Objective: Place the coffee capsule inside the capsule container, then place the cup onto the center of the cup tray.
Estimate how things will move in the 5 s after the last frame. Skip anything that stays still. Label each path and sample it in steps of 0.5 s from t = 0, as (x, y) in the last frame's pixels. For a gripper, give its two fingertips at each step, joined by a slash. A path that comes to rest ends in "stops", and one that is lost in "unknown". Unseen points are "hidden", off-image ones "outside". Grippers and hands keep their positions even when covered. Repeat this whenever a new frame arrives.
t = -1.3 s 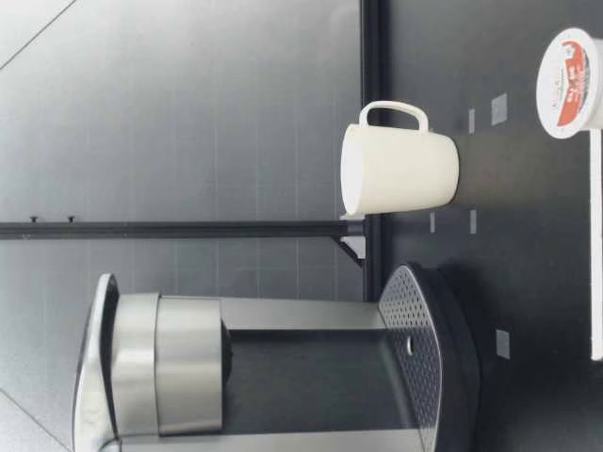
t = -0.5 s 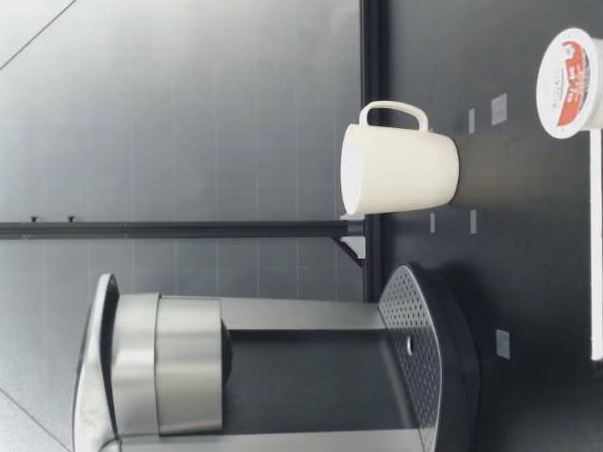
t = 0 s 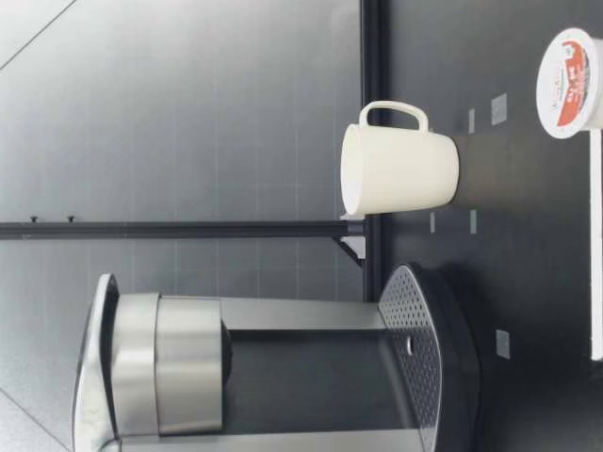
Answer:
white coffee capsule: (579, 84) (579, 84) (579, 84) (579, 84) (577, 84) (553, 85) (439, 85) (398, 61) (408, 44) stops
left gripper: outside outside outside outside outside outside (173, 378)/(166, 375) (177, 366)/(172, 362) (146, 342)/(141, 339) (153, 338)/(147, 335) (168, 343)/(162, 340)
right gripper: outside outside outside (601, 55)/(546, 83) (601, 69)/(550, 95) (576, 79)/(526, 102) (440, 73)/(395, 89) (392, 50)/(354, 68) (403, 31)/(363, 52) stops

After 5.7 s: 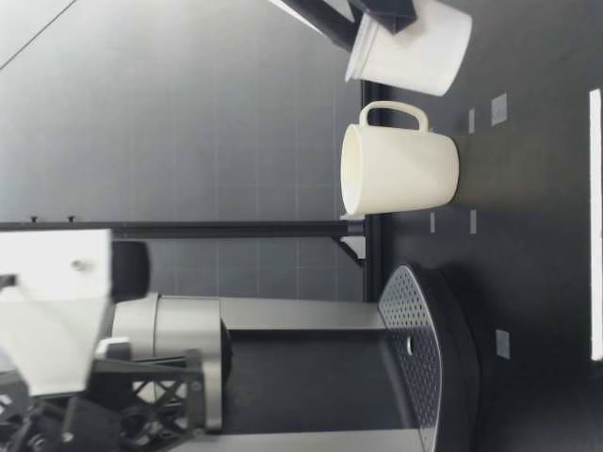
white coffee capsule: (409, 42) (400, 47) (359, 47) (326, 51) (292, 54) (207, 64) (42, 83) (4, 182) (27, 254) (56, 284) (84, 307)
silver coffee machine lid with handle: (104, 365) (75, 369) (58, 373) (51, 376) (44, 379) stops
left gripper: (130, 349)/(124, 347) (34, 375)/(28, 371) (23, 354)/(17, 350) outside outside outside outside outside outside outside outside
right gripper: (404, 28)/(365, 49) (396, 32)/(357, 54) (350, 32)/(312, 47) (314, 33)/(279, 42) (279, 35)/(246, 38) (194, 43)/(172, 40) (32, 61)/(36, 52) (0, 175)/(2, 162) (9, 266)/(26, 250) (39, 299)/(56, 281) (75, 320)/(85, 300)

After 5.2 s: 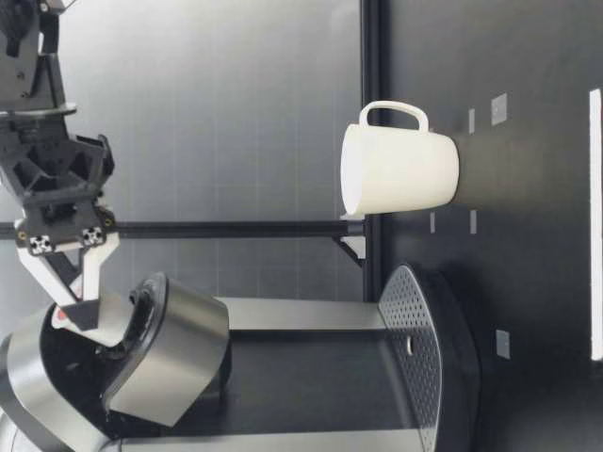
white coffee capsule: (95, 315) (106, 320) (133, 329) hidden hidden hidden hidden hidden hidden hidden hidden
silver coffee machine lid with handle: (40, 380) (40, 380) (42, 382) (48, 380) (53, 377) (58, 375) (86, 369) (108, 366) (116, 365) stops
left gripper: outside outside outside outside outside outside (21, 386)/(15, 383) (52, 348)/(46, 345) (44, 354)/(37, 350) (13, 402)/(7, 397) outside
right gripper: (89, 329)/(97, 308) (101, 335)/(107, 315) (114, 351)/(121, 330) (76, 292)/(80, 275) (38, 232)/(40, 220) (0, 172)/(0, 165) (0, 155)/(0, 147) (8, 142)/(1, 145) (66, 119)/(57, 124) (149, 81)/(141, 84) (234, 78)/(224, 89)

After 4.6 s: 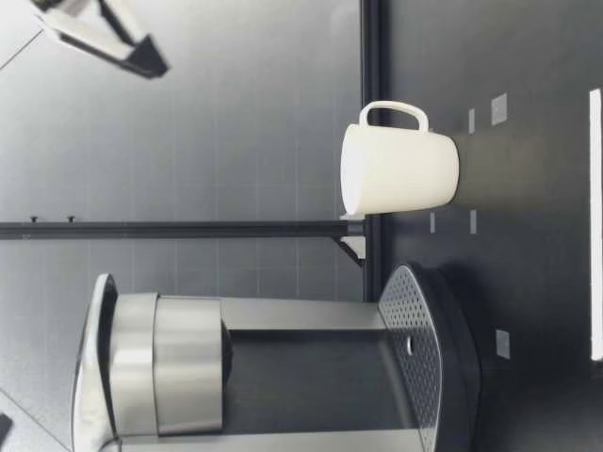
cream mug: (399, 165) (399, 165) (399, 165) (399, 165) (399, 165) (399, 165) (375, 206) (350, 248) (339, 281) (348, 301) (357, 321)
right gripper: (165, 72)/(154, 76) (252, 80)/(241, 92) (301, 93)/(290, 103) (351, 105)/(339, 114) (385, 115)/(374, 121) (398, 120)/(387, 121) (376, 162)/(371, 164) (355, 205)/(355, 206) (344, 239)/(347, 239) (348, 259)/(351, 258) (352, 280)/(355, 276)

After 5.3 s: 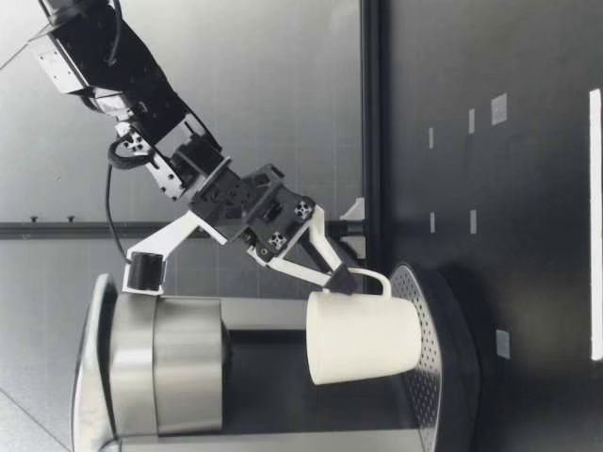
left gripper: outside outside (14, 409)/(9, 405) (42, 380)/(37, 375) (69, 368)/(64, 363) (73, 365)/(69, 360) (77, 357)/(72, 352) (77, 342)/(72, 337) (79, 337)/(75, 332) (79, 336)/(75, 331) outside
right gripper: (354, 292)/(357, 287) (329, 250)/(332, 245) (311, 198)/(313, 195) (312, 172)/(314, 169) (318, 166)/(320, 162) (318, 166)/(320, 162) (318, 166)/(320, 162) (318, 166)/(320, 162) (321, 165)/(322, 161) (304, 163)/(306, 159) (211, 149)/(216, 145)

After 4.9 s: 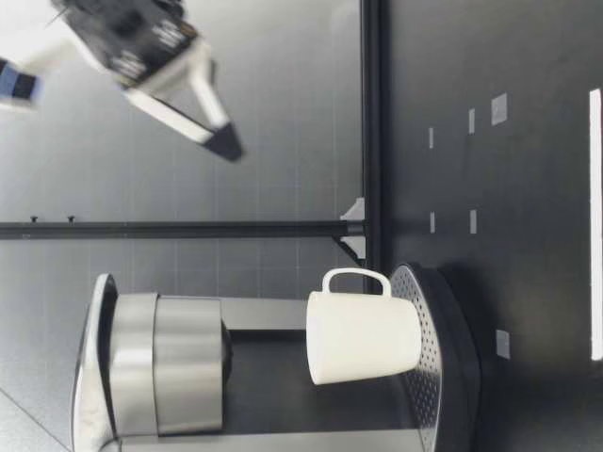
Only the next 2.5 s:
left gripper: outside outside outside (24, 376)/(14, 375) (41, 356)/(30, 355) (12, 358)/(4, 357)
right gripper: (236, 157)/(239, 153) (116, 112)/(126, 108) (44, 59)/(64, 61) (82, 62)/(96, 64) (81, 60)/(95, 62) (102, 71)/(114, 69)

